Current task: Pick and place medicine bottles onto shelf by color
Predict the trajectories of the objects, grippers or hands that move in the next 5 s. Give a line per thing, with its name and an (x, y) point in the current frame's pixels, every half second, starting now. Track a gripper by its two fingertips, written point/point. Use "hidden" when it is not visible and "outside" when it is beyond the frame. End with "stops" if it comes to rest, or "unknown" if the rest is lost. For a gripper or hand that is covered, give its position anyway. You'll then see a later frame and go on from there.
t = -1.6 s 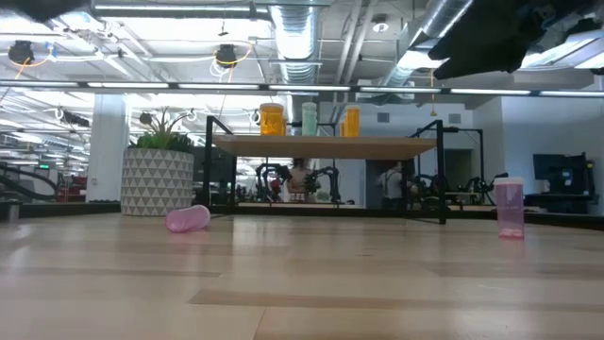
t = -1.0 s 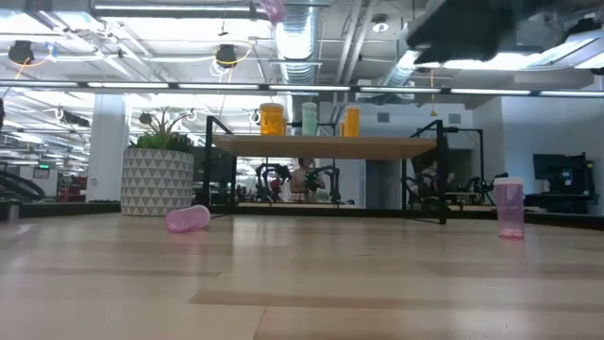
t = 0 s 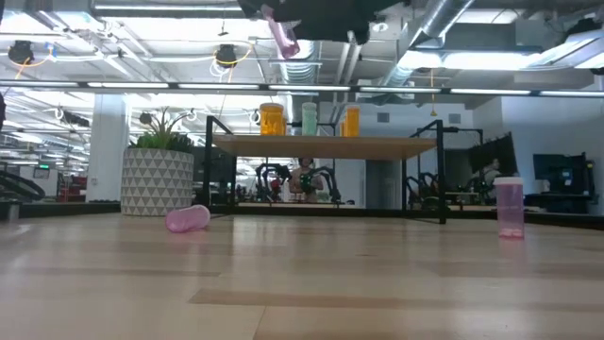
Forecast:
pink medicine bottle: (280, 31) (280, 29) (279, 25) (316, 34) (369, 61) (380, 107) (377, 122) (376, 127) stops
robot's left gripper: (279, 19)/(276, 10) (278, 16)/(275, 6) (279, 16)/(276, 5) outside outside outside stops
robot's right gripper: (277, 19)/(292, 39) (278, 27)/(287, 40) (281, 31)/(285, 38) (304, 19)/(309, 28) (363, 67)/(369, 71) (372, 111)/(379, 114) (370, 126)/(377, 128) (369, 129)/(376, 132) (368, 132)/(379, 135) (369, 130)/(380, 133) (371, 117)/(382, 121)

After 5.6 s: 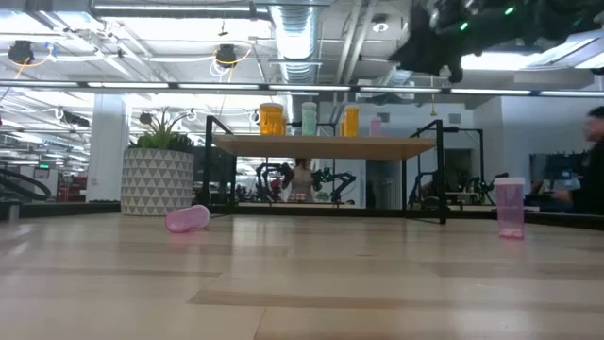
pink medicine bottle: (510, 208) (510, 208) (510, 208) (510, 208) (501, 194) (479, 160) (456, 135) (432, 126) (409, 117) (394, 116) (381, 116)
robot's left gripper: outside outside outside outside outside outside outside outside outside (239, 1)/outside (238, 8)/outside
robot's right gripper: (387, 62)/(396, 70) (427, 58)/(425, 70) (508, 112)/(495, 125) (518, 172)/(503, 176) (518, 184)/(507, 186) (518, 170)/(508, 173) (446, 92)/(442, 101) (414, 90)/(415, 97) (407, 108)/(410, 112) (373, 95)/(377, 100) (371, 107)/(375, 110)

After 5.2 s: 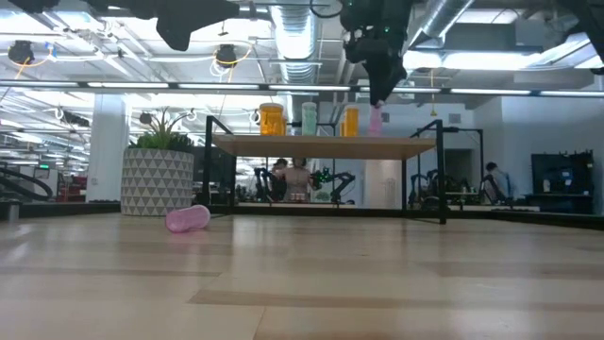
robot's left gripper: (238, 9)/outside (238, 8)/outside (238, 9)/outside (238, 10)/outside (238, 11)/outside (238, 11)/outside (237, 10)/outside (237, 10)/outside (232, 30)/(222, 3) (228, 73)/(227, 45) (212, 150)/(218, 138)
robot's right gripper: (373, 107)/(378, 110) (376, 108)/(381, 111) (376, 112)/(381, 115) (376, 112)/(380, 115) (376, 112)/(381, 115) (378, 116)/(382, 119) (379, 125)/(384, 128) (384, 121)/(392, 126) (392, 69)/(399, 77) outside (409, 39)/(411, 55)

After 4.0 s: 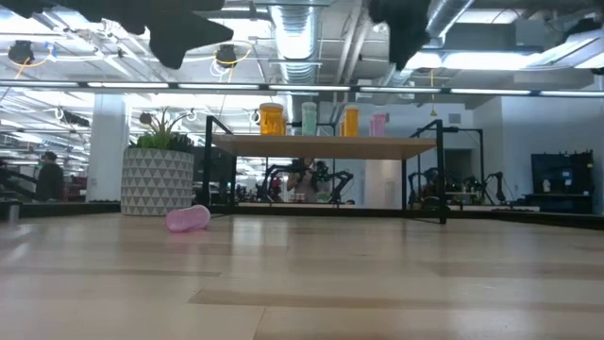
pink medicine bottle: (188, 219) (188, 219) (188, 219) (186, 219) (182, 218) (204, 188) (288, 68) hidden hidden hidden hidden
robot's left gripper: (232, 30)/(222, 3) (228, 73)/(227, 45) (212, 150)/(218, 138) (179, 196)/(196, 189) (174, 230)/(192, 227) (175, 226)/(181, 226) (295, 51)/(296, 39) outside stops
robot's right gripper: (392, 69)/(399, 77) outside (409, 39)/(411, 55) (415, 48)/(413, 70) (410, 40)/(408, 63) (410, 40)/(408, 63) outside/(388, 6) outside outside outside outside

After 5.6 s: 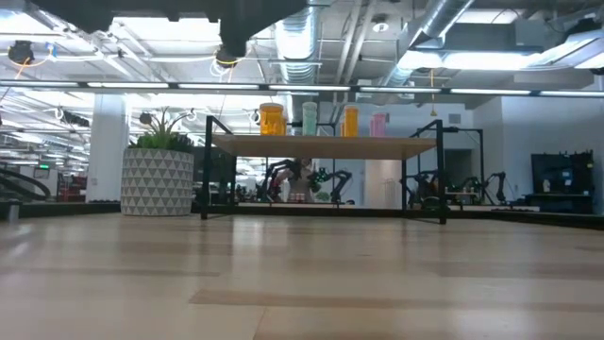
pink medicine bottle: hidden hidden (384, 104) (384, 114) (383, 122) stops
robot's left gripper: outside outside (283, 2)/outside (283, 0)/outside (283, 0)/outside outside (282, 4)/outside (282, 4)/outside (282, 4)/outside (282, 4)/outside outside
robot's right gripper: outside (372, 39)/(375, 49) (377, 87)/(383, 92) (376, 105)/(383, 109) (378, 107)/(385, 111) (374, 114)/(381, 119) (372, 121)/(380, 125) (376, 125)/(383, 129) (379, 127)/(387, 130) (376, 125)/(387, 130) (415, 86)/(425, 100)

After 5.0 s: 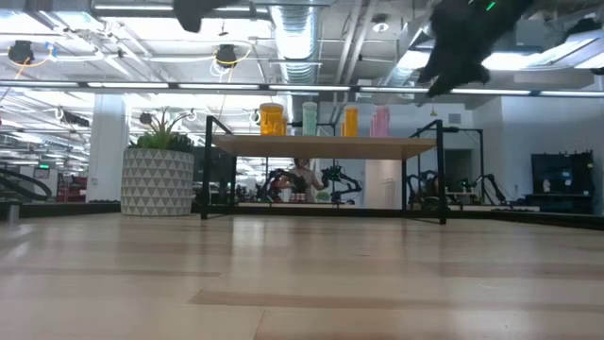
robot's left gripper: outside outside (211, 11)/outside outside (158, 26)/(158, 26) (147, 26)/(147, 26) (145, 45)/(145, 44) (137, 60)/(137, 60) (124, 56)/(124, 56) stops
robot's right gripper: (415, 86)/(425, 100) outside outside/(450, 5) outside (510, 18)/(509, 19) (496, 63)/(495, 63) (469, 91)/(468, 92) stops

